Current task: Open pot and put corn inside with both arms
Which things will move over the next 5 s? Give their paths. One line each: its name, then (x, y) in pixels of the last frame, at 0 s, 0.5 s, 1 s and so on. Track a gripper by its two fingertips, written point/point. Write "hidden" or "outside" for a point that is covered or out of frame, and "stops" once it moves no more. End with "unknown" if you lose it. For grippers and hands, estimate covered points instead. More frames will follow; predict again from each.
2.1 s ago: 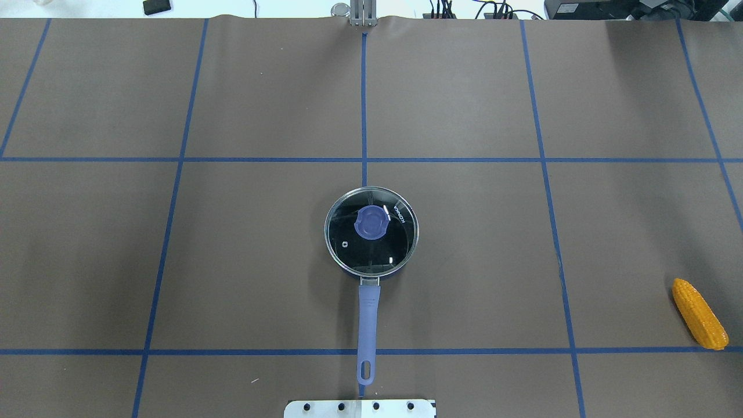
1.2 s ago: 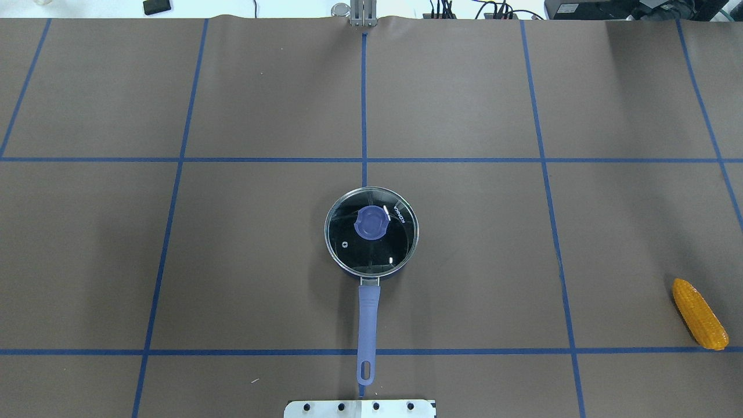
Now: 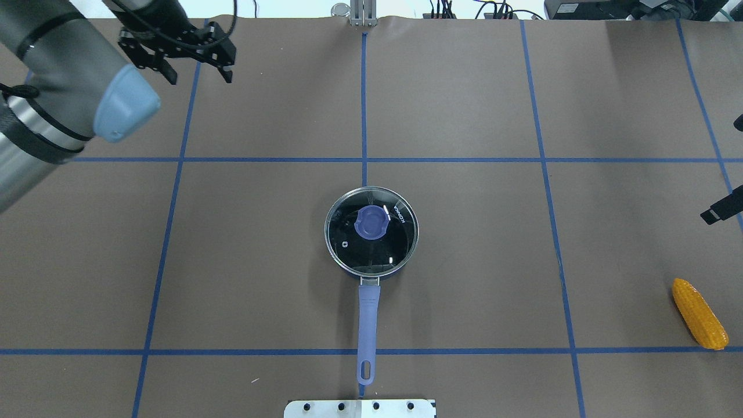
robot's left gripper: (186, 82)/(237, 80) (263, 110)/(313, 112) (304, 142)/(354, 147) (319, 155)/(367, 163) (321, 159)/(370, 168) stops
robot's right gripper: (709, 220)/outside (718, 256)/outside (710, 286)/(741, 259) (705, 303)/(734, 275) (703, 318)/(732, 291) (697, 329)/(725, 302) (695, 330)/(724, 308) (695, 332)/(722, 313) (692, 334)/(719, 316) (694, 336)/(716, 320) (692, 335)/(707, 323)

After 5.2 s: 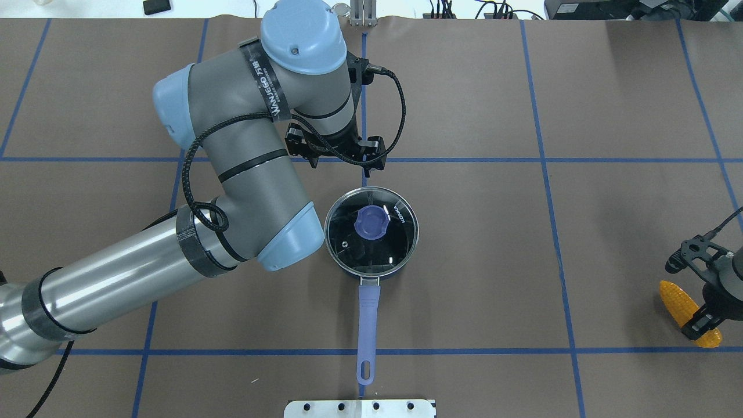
glass lid with blue knob: (371, 231) (371, 231) (371, 231) (371, 231) (371, 231) (372, 231) (372, 231) (374, 232) (376, 233) (373, 227) (369, 213)
yellow corn cob: (690, 313) (667, 293) (645, 274) (628, 259) (621, 252) (620, 252) (620, 253) (620, 254) (616, 252) (594, 238) (553, 213)
robot's left gripper: (317, 162)/(366, 170) (311, 165)/(360, 173) (323, 188)/(372, 198) (346, 207)/(393, 220) (348, 210)/(394, 224) (349, 214)/(392, 227) (356, 223)/(394, 234) (358, 226)/(394, 236) (360, 228)/(390, 236) (360, 224)/(390, 232) (355, 207)/(385, 215)
robot's right gripper: (689, 333)/(703, 322) (674, 319)/(688, 308) (641, 292)/(653, 282) (621, 275)/(634, 265) (617, 271)/(630, 261) (616, 271)/(629, 262) (616, 272)/(629, 262) (617, 273)/(630, 263) (614, 272)/(627, 262) (597, 261)/(610, 251) (551, 234)/(565, 224)

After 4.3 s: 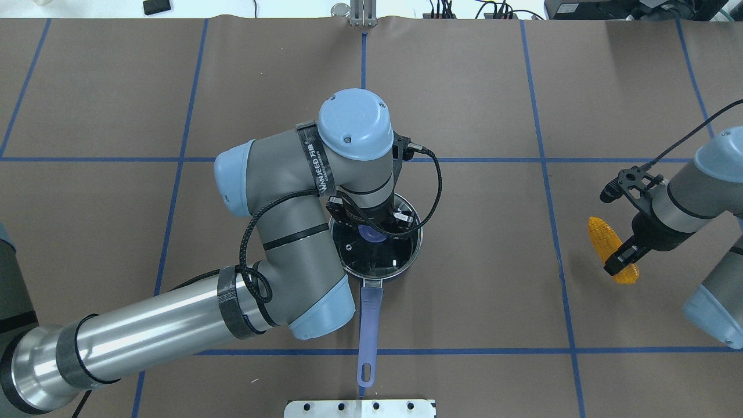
glass lid with blue knob: (375, 233) (371, 219) (353, 205) (311, 188) (274, 175) (235, 168) (168, 162) (129, 171) (115, 182) (115, 190) (117, 191)
yellow corn cob: (613, 250) (572, 224) (526, 208) (473, 210) (428, 213) (398, 221) (376, 238) (362, 247) stops
robot's left gripper: (360, 227)/(389, 235) (359, 216)/(389, 225) (337, 196)/(367, 205) (293, 178)/(321, 187) (247, 164)/(273, 175) (196, 151)/(220, 164) (141, 147)/(163, 162) (109, 161)/(129, 175) (94, 175)/(113, 189) (95, 181)/(115, 195) (97, 183)/(117, 196)
robot's right gripper: (606, 267)/(619, 257) (574, 247)/(587, 237) (524, 225)/(537, 214) (468, 230)/(483, 220) (412, 234)/(428, 225) (379, 241)/(398, 230) (364, 242)/(402, 222) (370, 221)/(410, 201) (379, 207)/(419, 188) stops

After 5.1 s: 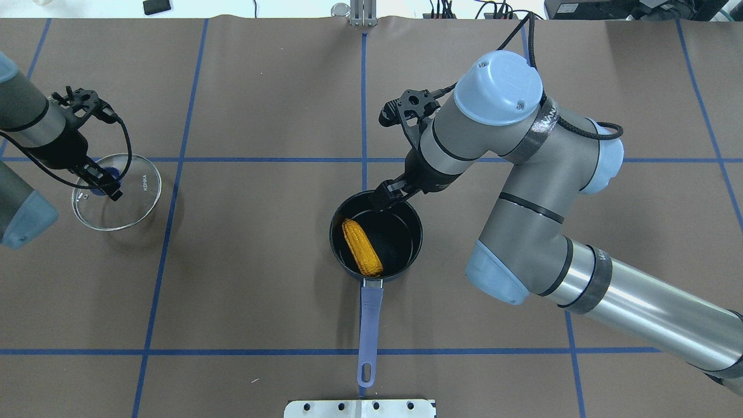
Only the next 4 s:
robot's left gripper: (97, 183)/(117, 196) (99, 184)/(119, 197) (101, 180)/(125, 196) (98, 174)/(128, 194) (54, 131)/(89, 147) outside/(33, 116) outside outside outside
robot's right gripper: (382, 207)/(422, 188) (382, 206)/(422, 188) (383, 204)/(423, 186) (386, 197)/(426, 178) (443, 149)/(482, 134) (504, 143)/(541, 128) (602, 114)/(642, 107) (736, 115)/outside outside

